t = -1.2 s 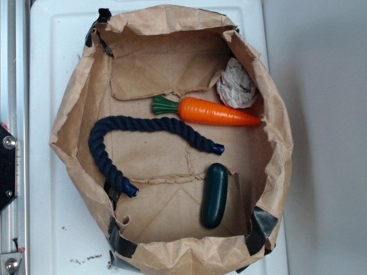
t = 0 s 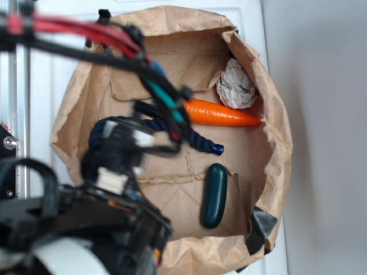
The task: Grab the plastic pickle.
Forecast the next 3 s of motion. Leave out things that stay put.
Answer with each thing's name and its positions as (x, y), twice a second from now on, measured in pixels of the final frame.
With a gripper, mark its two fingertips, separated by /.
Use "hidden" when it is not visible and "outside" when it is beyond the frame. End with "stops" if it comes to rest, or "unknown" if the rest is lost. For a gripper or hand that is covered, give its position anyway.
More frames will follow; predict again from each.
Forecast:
black robot gripper: (106, 198)/(95, 246) (146, 135)/(136, 187) (186, 134)/(177, 184) (206, 164)/(200, 212) (218, 173)/(209, 219) (224, 170)/(215, 214) (223, 173)/(215, 213)

